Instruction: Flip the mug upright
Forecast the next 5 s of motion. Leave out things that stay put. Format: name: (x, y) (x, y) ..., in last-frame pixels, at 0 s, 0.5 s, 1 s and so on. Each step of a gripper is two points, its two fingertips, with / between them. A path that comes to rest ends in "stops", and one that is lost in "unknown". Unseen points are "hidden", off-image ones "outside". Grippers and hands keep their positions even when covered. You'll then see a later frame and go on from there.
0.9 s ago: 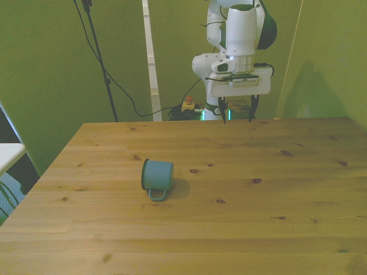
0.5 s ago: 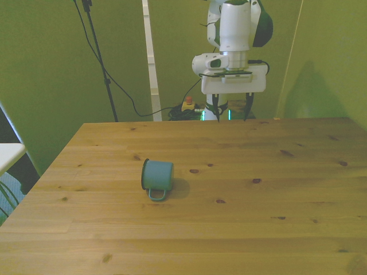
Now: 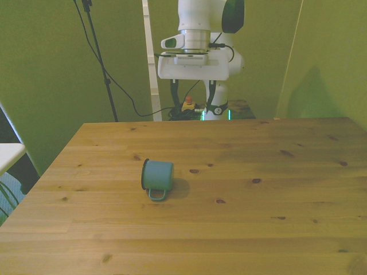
gripper: (184, 111)/(210, 112) (154, 120)/(182, 123) (128, 127)/(157, 130) (117, 141)/(146, 141) (124, 163)/(151, 156) (140, 166)/(165, 154) (146, 169)/(170, 155) (162, 174)/(182, 156) (163, 174)/(179, 154) (168, 176)/(183, 155) (169, 175)/(179, 160)

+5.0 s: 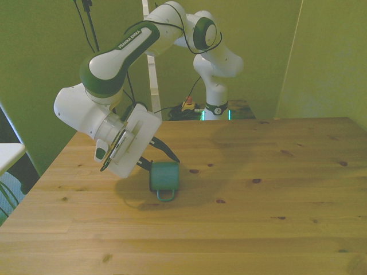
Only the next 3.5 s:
teal enamel mug: (165, 178) (166, 179) (163, 169) (163, 164) (165, 165) (163, 173) (159, 179) (158, 180)
gripper: (169, 173)/(178, 161) (174, 169)/(177, 164) (174, 158)/(174, 158) (177, 155)/(177, 155) (181, 161)/(181, 161) (179, 171)/(179, 171) (175, 175)/(175, 175) (171, 175)/(176, 175)

